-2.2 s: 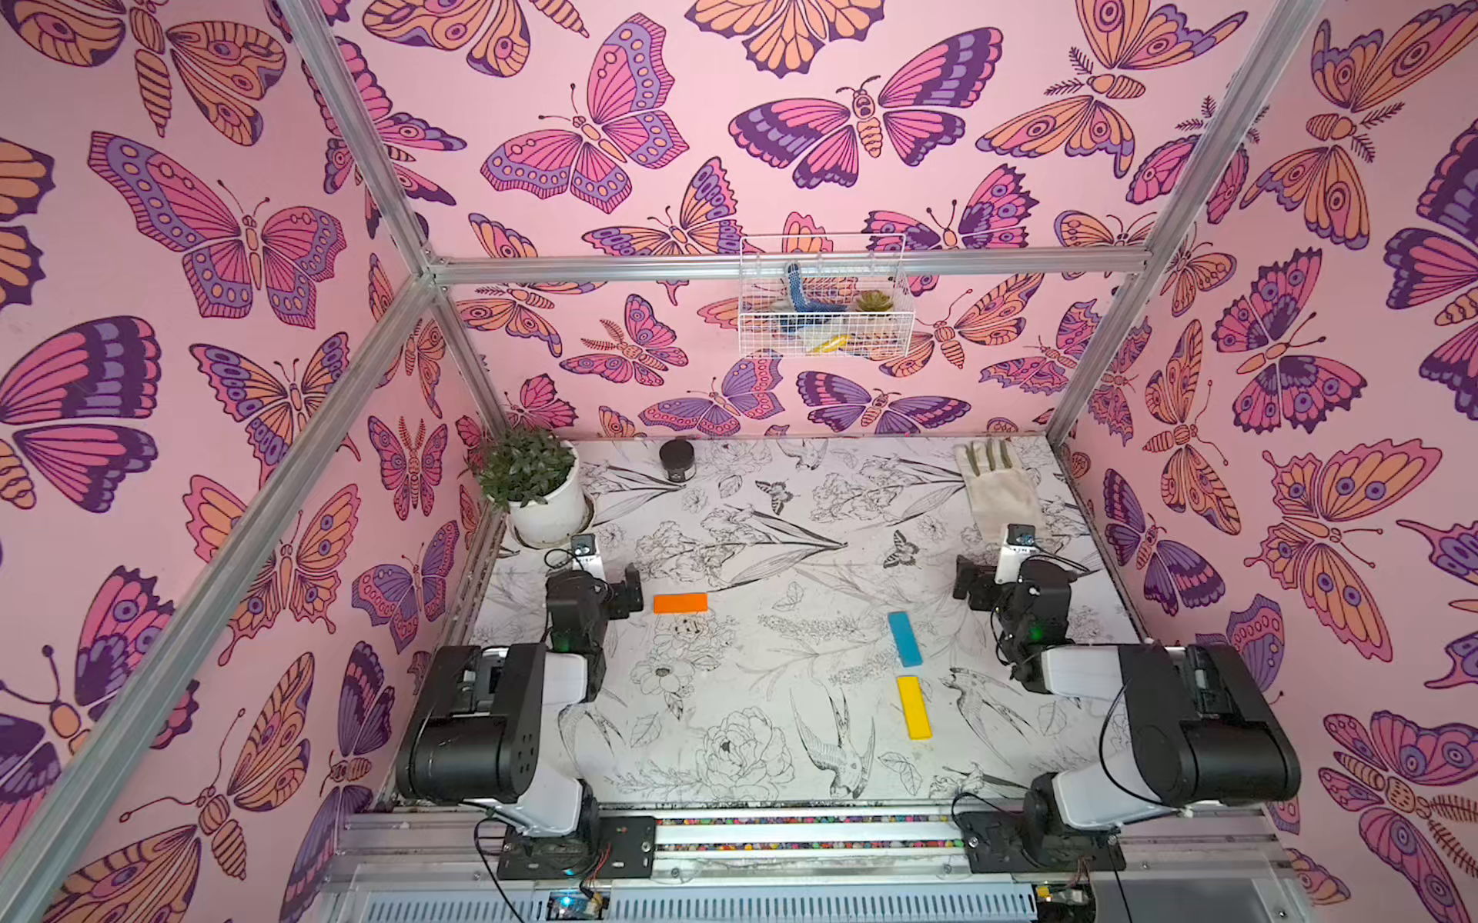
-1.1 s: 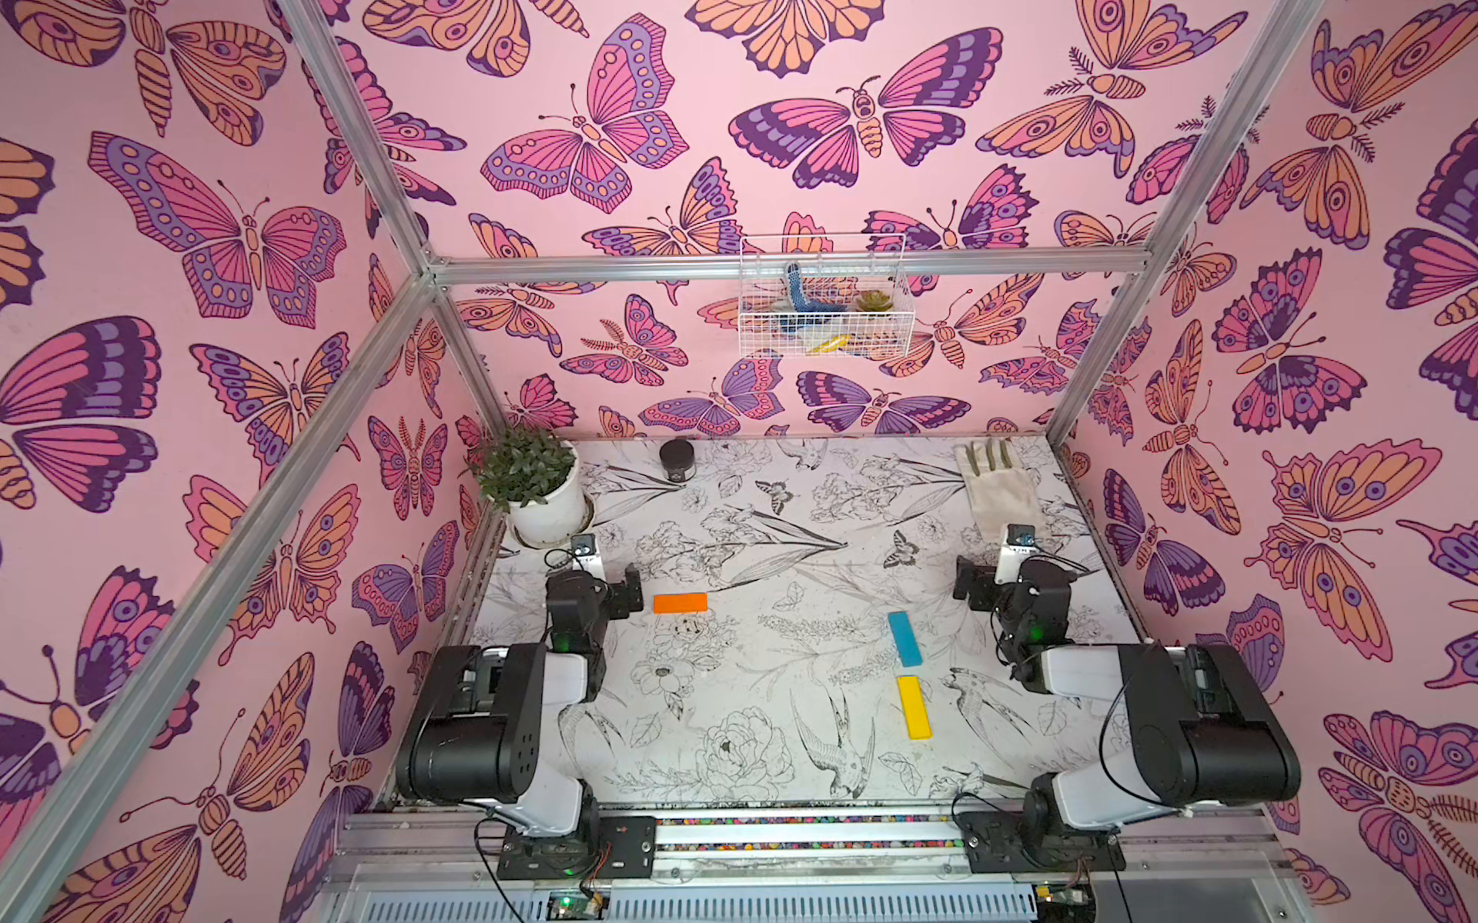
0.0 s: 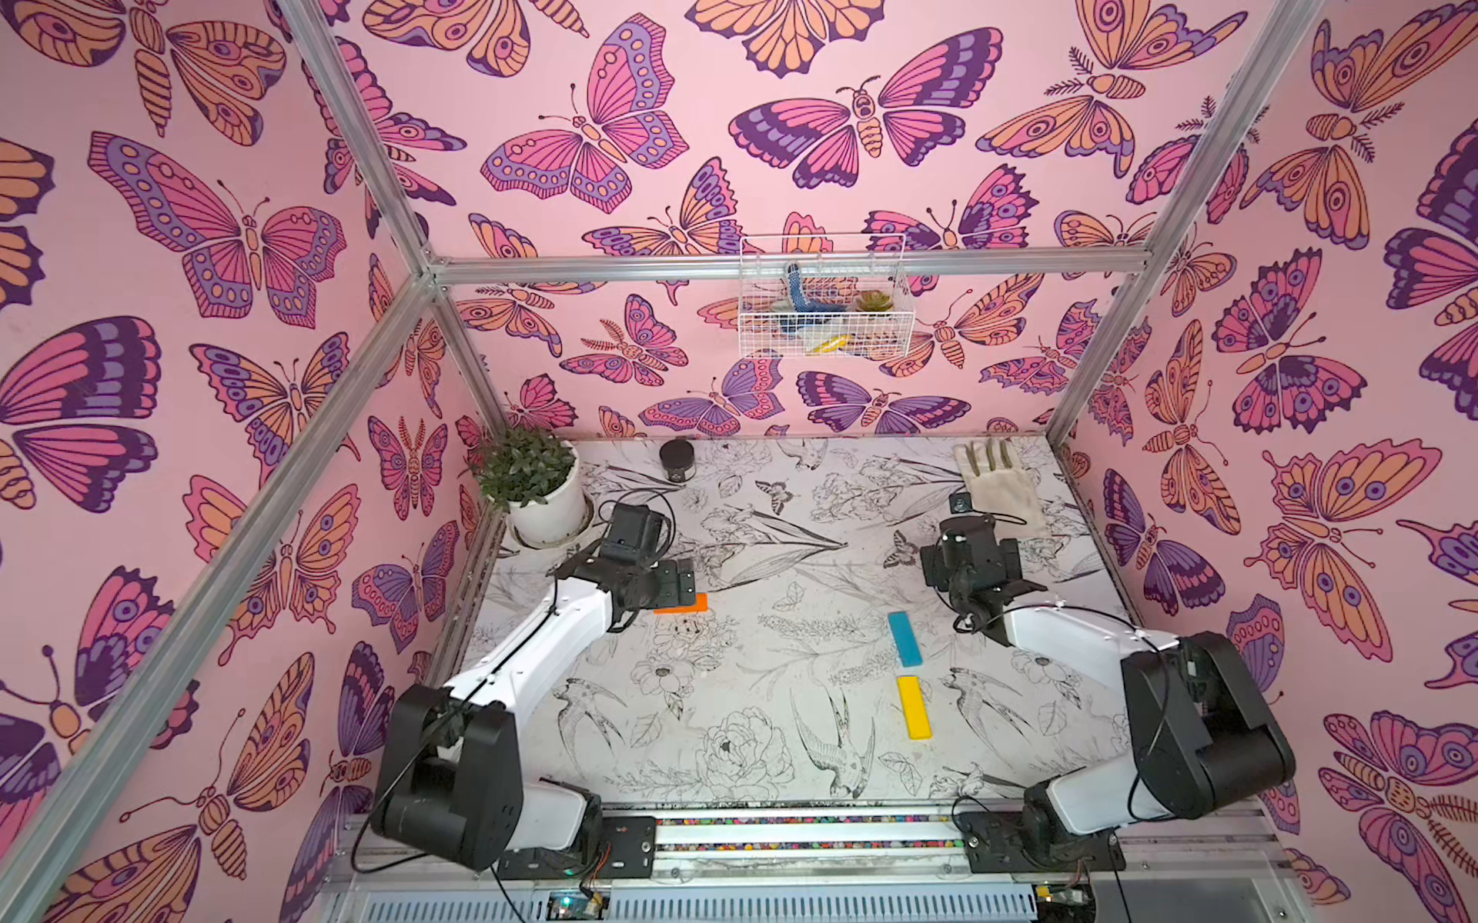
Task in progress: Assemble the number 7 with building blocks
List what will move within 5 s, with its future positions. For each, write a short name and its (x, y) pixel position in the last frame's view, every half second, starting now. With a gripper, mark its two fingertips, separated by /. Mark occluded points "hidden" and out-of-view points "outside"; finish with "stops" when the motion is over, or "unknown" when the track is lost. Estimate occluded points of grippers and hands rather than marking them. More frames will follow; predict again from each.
orange block: (681, 602) (681, 602) (681, 602) (685, 601) hidden hidden (718, 591) (758, 580) (772, 578) stops
left gripper: (640, 577)/(688, 577) (657, 588)/(703, 588) (672, 598)/(716, 598) (675, 596)/(715, 596) (678, 597)/(714, 597) (685, 594)/(718, 595) (692, 589)/(725, 591) (734, 574)/(762, 576) (744, 573)/(773, 575) (711, 558)/(749, 560) (625, 537)/(674, 538)
right gripper: (926, 551)/(982, 547) (932, 551)/(986, 548) (938, 551)/(991, 549) (938, 551)/(991, 549) (936, 551)/(991, 549) (935, 552)/(990, 550) (935, 554)/(988, 551) (935, 554)/(988, 551) (935, 556)/(988, 551) (928, 551)/(980, 547) (887, 558)/(934, 552)

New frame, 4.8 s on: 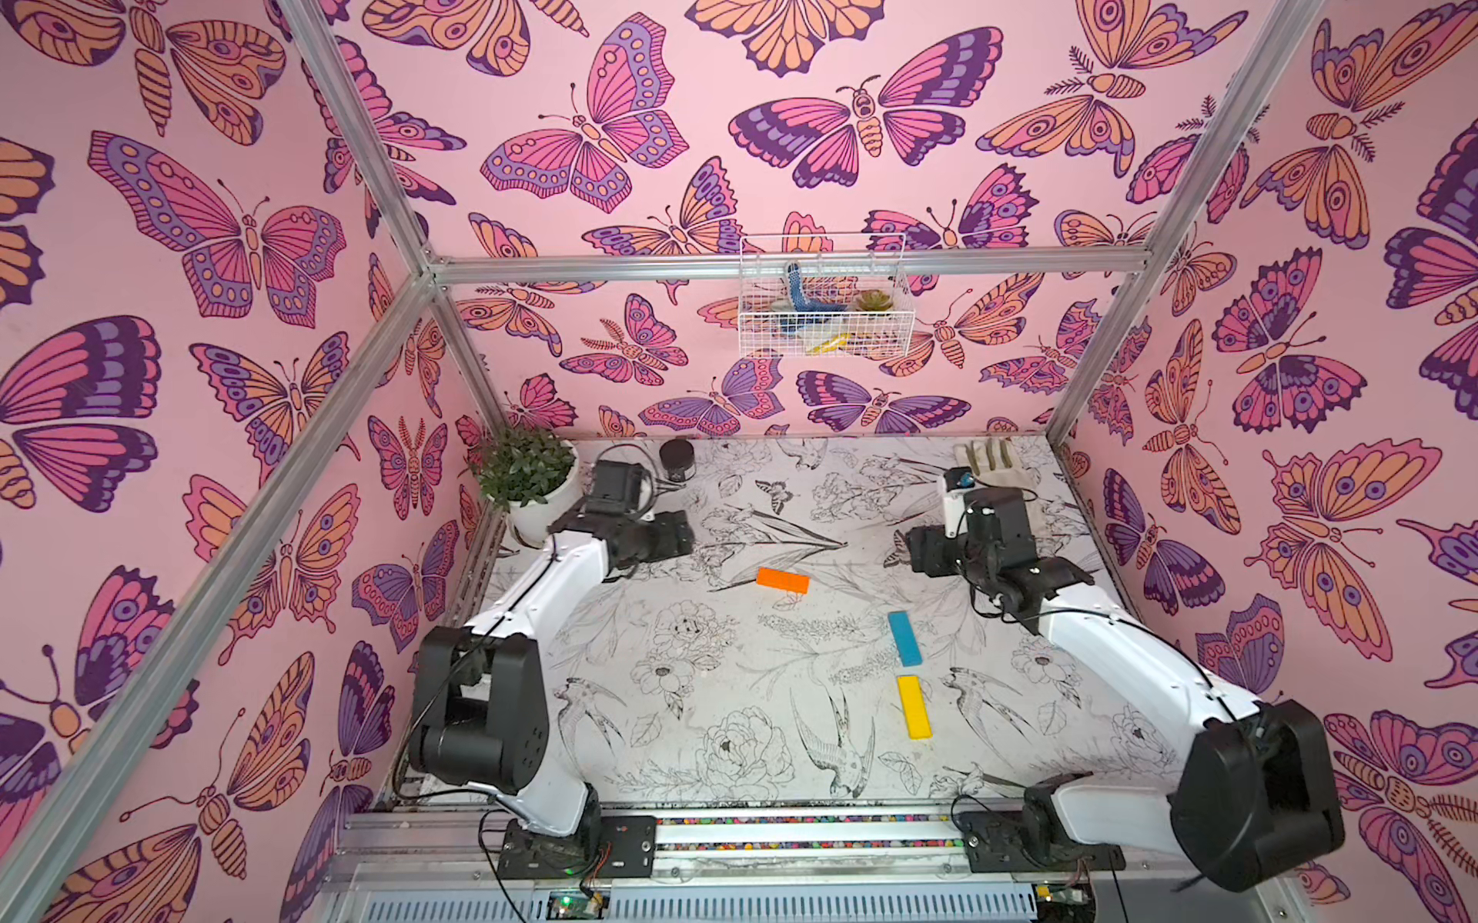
blue block: (905, 639) (905, 639) (905, 639) (905, 639) (905, 639) (905, 639) (905, 639) (905, 639) (905, 639) (858, 629) (827, 613)
left gripper: (637, 524)/(686, 526) (599, 562)/(649, 563) (582, 559)/(636, 557) (573, 561)/(626, 558) stops
right gripper: (912, 540)/(963, 538) (837, 594)/(876, 580) (806, 608)/(839, 590) (785, 599)/(813, 583) (785, 588)/(811, 575) (790, 584)/(815, 570) (857, 579)/(898, 565) (889, 618)/(931, 609) (894, 641)/(919, 635) (849, 631)/(874, 624) (818, 614)/(843, 609)

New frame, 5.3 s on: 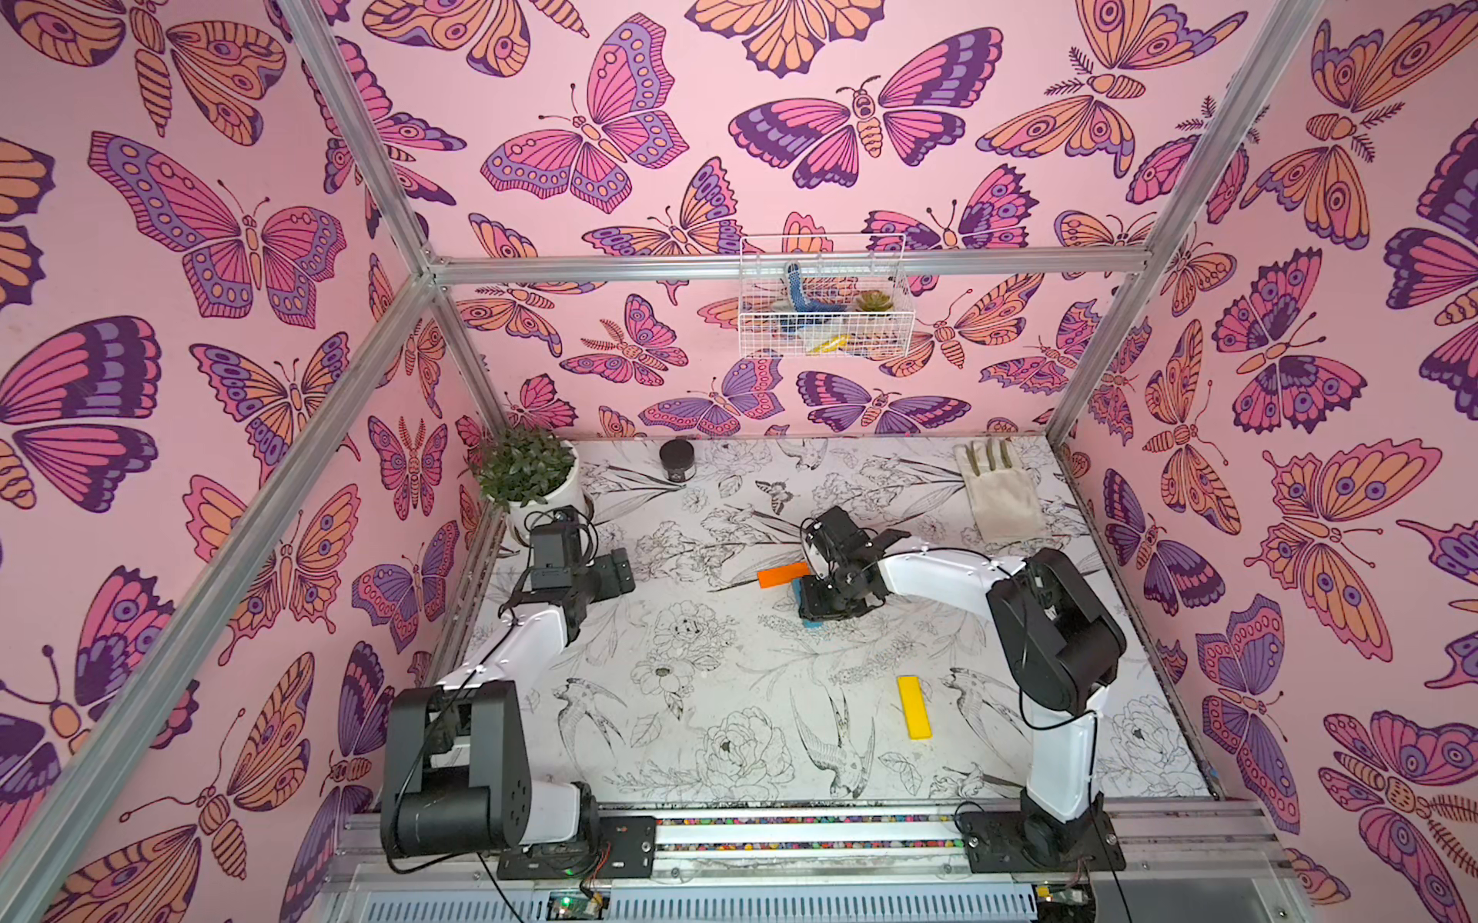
yellow block: (915, 706) (915, 706) (915, 706) (915, 706) (915, 706) (915, 706) (915, 706) (915, 706) (914, 706) (912, 706) (868, 694)
right gripper: (799, 602)/(824, 598) (806, 600)/(832, 595) (807, 600)/(832, 595) (808, 602)/(835, 597) (812, 606)/(843, 599) (845, 621)/(880, 613) (852, 624)/(888, 614) (852, 641)/(888, 633) (894, 695)/(933, 691) (898, 709)/(927, 704) (856, 697)/(884, 692)

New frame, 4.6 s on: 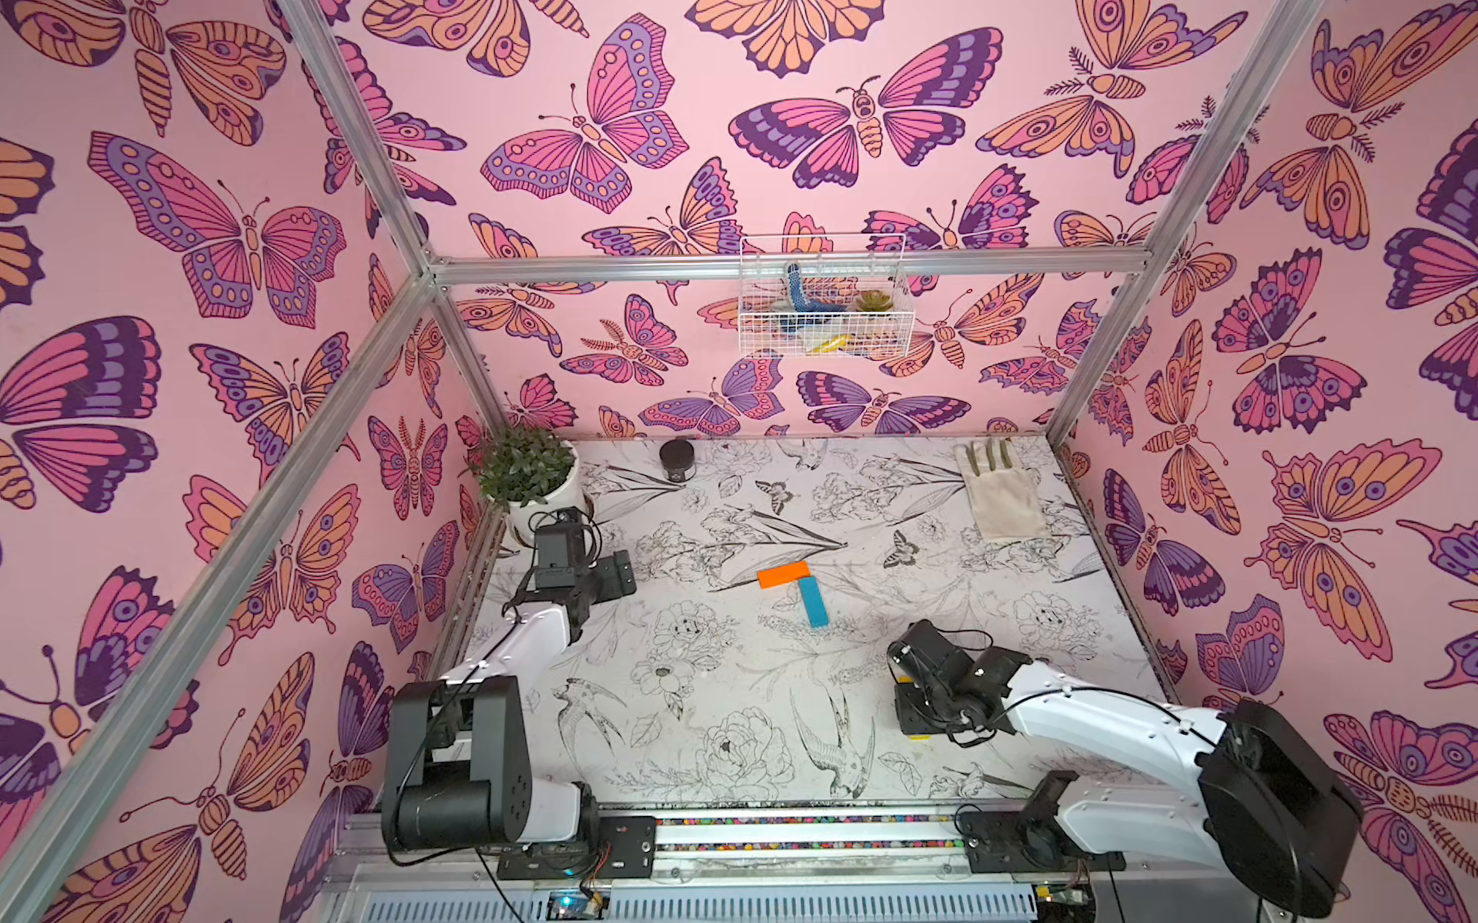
yellow block: (912, 706) (861, 692) (813, 667) (829, 665) (838, 658) (830, 653) stops
right gripper: (898, 711)/(926, 706) (850, 695)/(878, 690) (801, 667)/(829, 662) (820, 665)/(845, 660) (827, 656)/(852, 651) (818, 651)/(844, 646) stops

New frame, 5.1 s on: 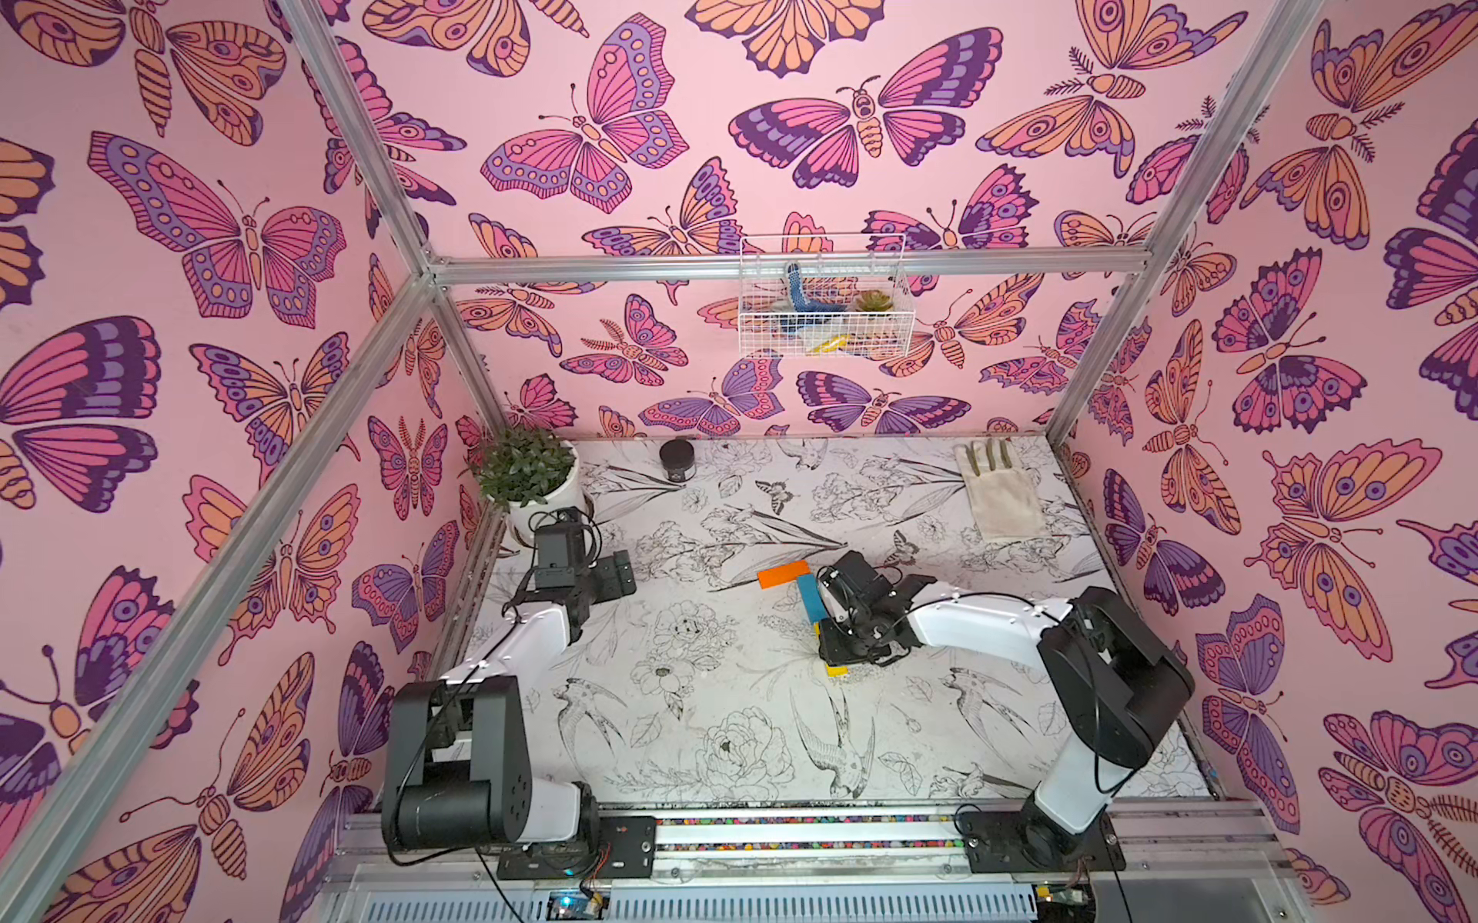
right gripper: (817, 646)/(843, 641) (815, 646)/(841, 641) (813, 644)/(847, 637) (796, 566)/(832, 557) (770, 592)/(805, 583) (763, 594)/(798, 585) (760, 587)/(795, 577) (765, 591)/(799, 581) (769, 595)/(804, 584) (958, 554)/(1014, 556) (982, 563)/(1039, 572)

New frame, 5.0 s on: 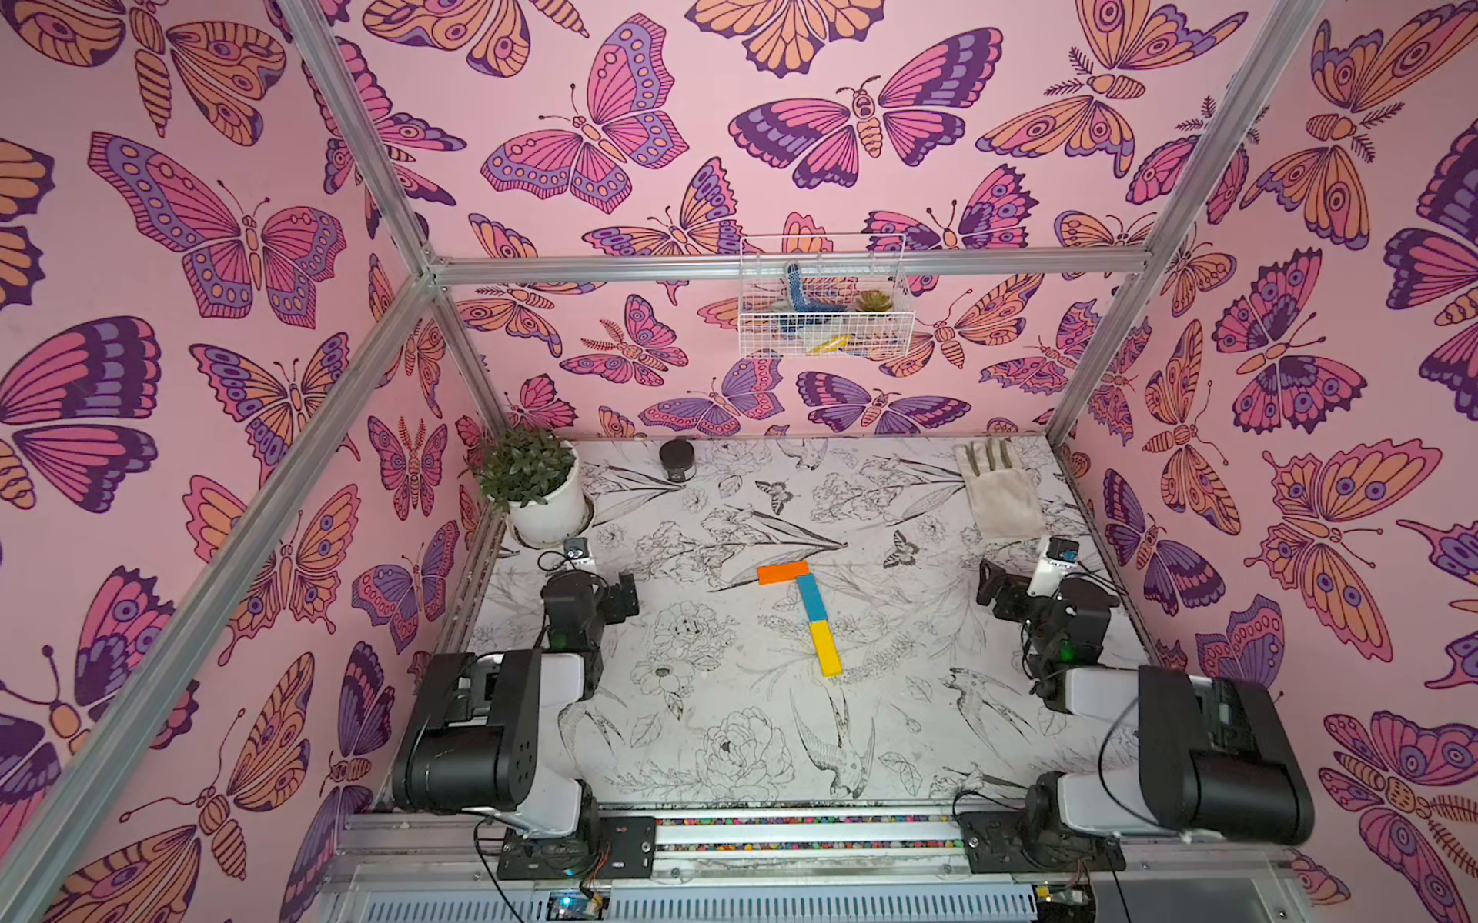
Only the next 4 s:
right gripper: (982, 563)/(1039, 572) (951, 564)/(1009, 566) stops

